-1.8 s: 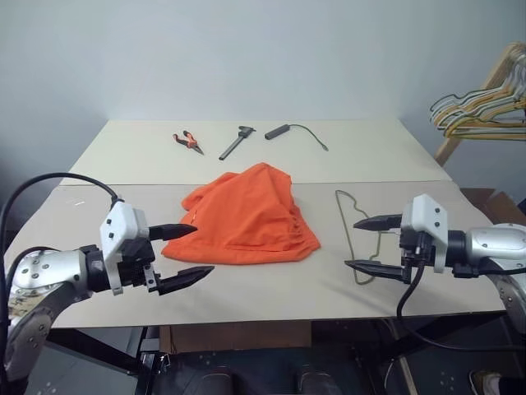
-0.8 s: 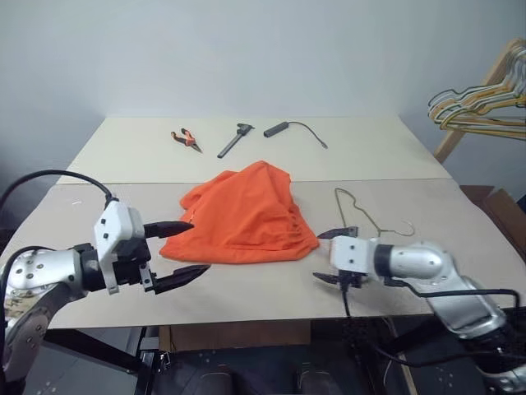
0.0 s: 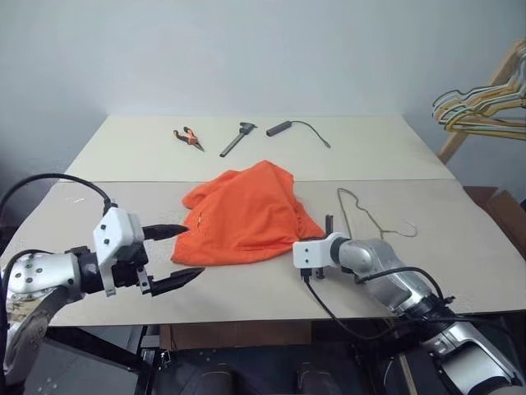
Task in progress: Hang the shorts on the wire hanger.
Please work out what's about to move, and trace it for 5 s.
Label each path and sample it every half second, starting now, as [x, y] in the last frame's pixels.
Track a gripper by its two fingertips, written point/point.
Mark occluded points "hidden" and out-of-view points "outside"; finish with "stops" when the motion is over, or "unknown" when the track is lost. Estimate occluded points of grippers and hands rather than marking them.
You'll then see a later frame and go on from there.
orange shorts: [246, 217] [246, 217] [245, 216] [245, 218] [246, 219] [246, 227] [235, 130] [263, 43] [239, 204] [220, 243] [221, 253]
olive green wire hanger: [368, 232] [368, 231] [363, 230] [361, 230] [361, 230] [359, 230] [356, 227] [352, 224] [322, 220] [337, 234] [349, 235]
left gripper: [189, 229]/[205, 268] [195, 233]/[202, 262] [197, 243]/[199, 256] [198, 251]/[199, 256] [198, 254]/[198, 258] [189, 252]/[190, 256] outside [180, 7]/[182, 11] [181, 263]/[181, 267] [175, 334]/[176, 338] [161, 352]/[162, 356]
right gripper: [300, 239]/[300, 244] [302, 237]/[302, 241] [303, 239]/[304, 243] [307, 238]/[308, 252] [312, 242]/[313, 253] [323, 236]/[323, 240] [313, 92]/[314, 96] [349, 25]/[353, 27] [307, 225]/[308, 229] [300, 256]/[302, 259] [309, 275]/[311, 282]

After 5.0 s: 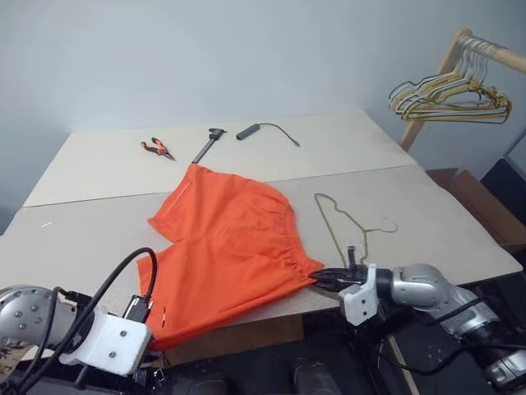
orange shorts: [221, 253] [221, 259] [221, 265] [221, 269] [218, 270] [209, 274] [203, 278] [201, 278] [202, 278] [206, 275] [210, 273]
olive green wire hanger: [349, 235] [350, 236] [352, 236] [355, 234] [339, 183] [300, 164] [279, 172] [277, 170] [274, 187] [279, 202] [285, 203]
left gripper: [161, 352]/[162, 356] [188, 287]/[191, 311] [216, 222]/[221, 265] [219, 208]/[226, 255] [222, 173]/[234, 217] [235, 165]/[247, 202] [242, 193]/[249, 216] [241, 206]/[244, 214] [232, 212]/[233, 215] [231, 217]/[231, 221] [235, 219]/[235, 222]
right gripper: [309, 275]/[311, 282] [334, 265]/[329, 277] [360, 255]/[347, 271] [369, 257]/[362, 265] [368, 204]/[367, 209] [344, 169]/[343, 173] [329, 167]/[328, 172] [327, 166]/[326, 170] [336, 171]/[333, 198] [329, 190]/[326, 227] [321, 213]/[318, 227]

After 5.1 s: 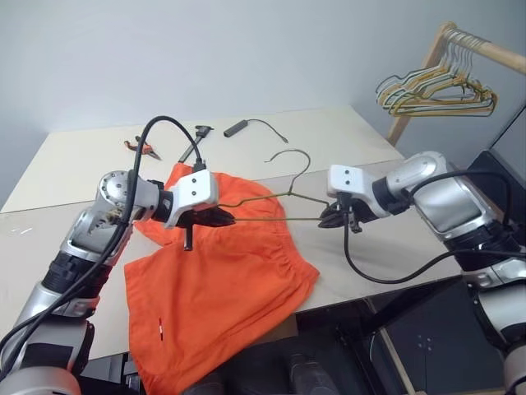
orange shorts: [210, 273] [213, 271] [214, 271] [218, 270] [224, 268] [213, 267] [208, 264] [203, 261] [192, 275] [194, 266] [195, 261]
olive green wire hanger: [285, 202] [289, 202] [349, 224] [349, 258] [365, 266] [351, 262] [339, 258] [327, 254] [333, 283] [323, 271] [312, 245]
left gripper: [235, 219]/[235, 222] [235, 213]/[234, 230] [212, 188]/[220, 227] [216, 209]/[222, 249] [215, 215]/[219, 256] [211, 215]/[216, 256] [211, 216]/[215, 258] [211, 217]/[215, 260] [211, 220]/[214, 263] [211, 220]/[213, 264] [208, 225]/[211, 268]
right gripper: [320, 217]/[317, 226] [324, 232]/[323, 236] [364, 269]/[364, 272] [362, 305]/[362, 308] [381, 312]/[381, 316] [369, 308]/[369, 311] [357, 302]/[357, 305] [344, 297]/[344, 300] [364, 333]/[365, 337] [345, 317]/[346, 321] [327, 285]/[328, 288]

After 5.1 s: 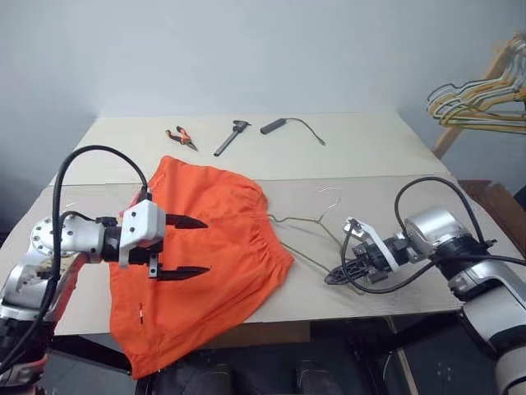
orange shorts: [195, 260] [190, 272] [186, 272] [188, 268] [190, 264] [189, 264] [188, 263] [187, 262] [183, 267] [175, 272] [172, 274]
olive green wire hanger: [310, 240] [325, 285] [310, 263] [304, 239] [285, 233] [276, 224] [263, 203] [251, 187] [246, 187] [244, 186] [241, 186]
left gripper: [208, 226]/[210, 269] [209, 226]/[210, 270] [214, 229]/[213, 272] [213, 233]/[212, 278] [213, 234]/[212, 278] [213, 236]/[212, 280] [204, 199]/[202, 246] [192, 153]/[191, 204] [197, 156]/[191, 194] [198, 185]/[198, 199] [199, 194]/[201, 198]
right gripper: [325, 278]/[325, 281] [361, 331]/[362, 335] [328, 304]/[329, 307] [317, 276]/[318, 280] [295, 270]/[296, 273] [283, 258]/[284, 262] [282, 240]/[282, 243] [284, 226]/[283, 230] [284, 224]/[284, 228] [285, 224]/[284, 228] [312, 211]/[304, 227]

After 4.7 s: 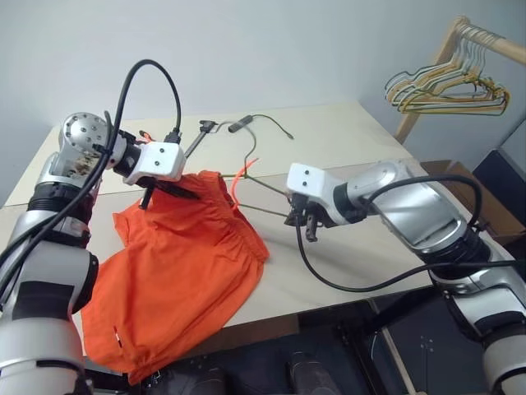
orange shorts: [173, 274] [172, 274] [172, 275] [176, 272] [181, 268] [200, 267] [225, 265] [242, 264] [245, 265] stops
olive green wire hanger: [242, 187] [241, 185] [241, 183] [241, 174] [241, 165] [233, 172] [237, 192] [242, 206] [243, 208] [244, 215] [244, 222]
left gripper: [199, 194]/[201, 198] [199, 193]/[201, 197] [200, 193]/[201, 197] [200, 188]/[201, 192] [200, 183]/[201, 187] [192, 184]/[192, 188] [196, 201]/[196, 205] [199, 214]/[200, 217] [202, 217]/[203, 221] [201, 223]/[202, 226] [200, 228]/[201, 232]
right gripper: [287, 212]/[284, 224] [328, 210]/[317, 228] [370, 208]/[349, 233] [336, 235]/[323, 253] [299, 242]/[292, 253] [287, 242]/[287, 246] [315, 238]/[314, 242] [332, 234]/[331, 238] [334, 230]/[334, 235] [333, 227]/[331, 233] [331, 224]/[329, 230]

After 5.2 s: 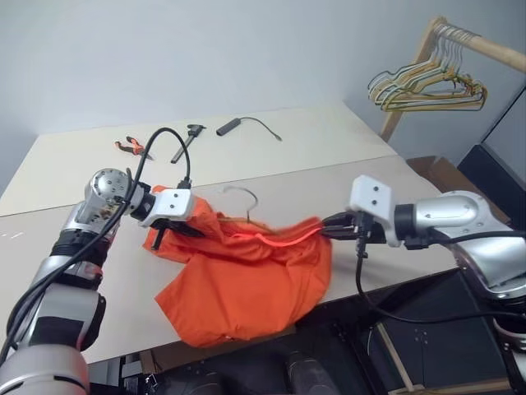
orange shorts: [242, 268] [242, 270] [245, 267] [252, 250] [259, 239] [264, 234] [267, 234] [269, 235] [291, 237] [363, 225] [450, 210]
olive green wire hanger: [247, 228] [252, 229] [256, 225] [256, 201] [258, 187] [262, 181] [264, 182] [266, 183] [313, 178] [413, 170] [523, 156]
left gripper: [204, 233]/[205, 236] [208, 230]/[209, 234] [212, 224]/[213, 227] [213, 206]/[214, 209] [215, 196]/[216, 199] [219, 192]/[220, 195] [222, 192]/[223, 195] [225, 196]/[225, 200] [219, 153]/[229, 178] [239, 106]/[257, 141] [256, 90]/[276, 125]
right gripper: [321, 222]/[320, 233] [308, 202]/[301, 229] [282, 192]/[272, 227] [303, 177]/[290, 209] [329, 168]/[310, 205] [340, 165]/[323, 201] [327, 181]/[321, 203] [324, 200]/[322, 207] [351, 217]/[350, 221] [419, 217]/[418, 222] [488, 197]/[487, 202]

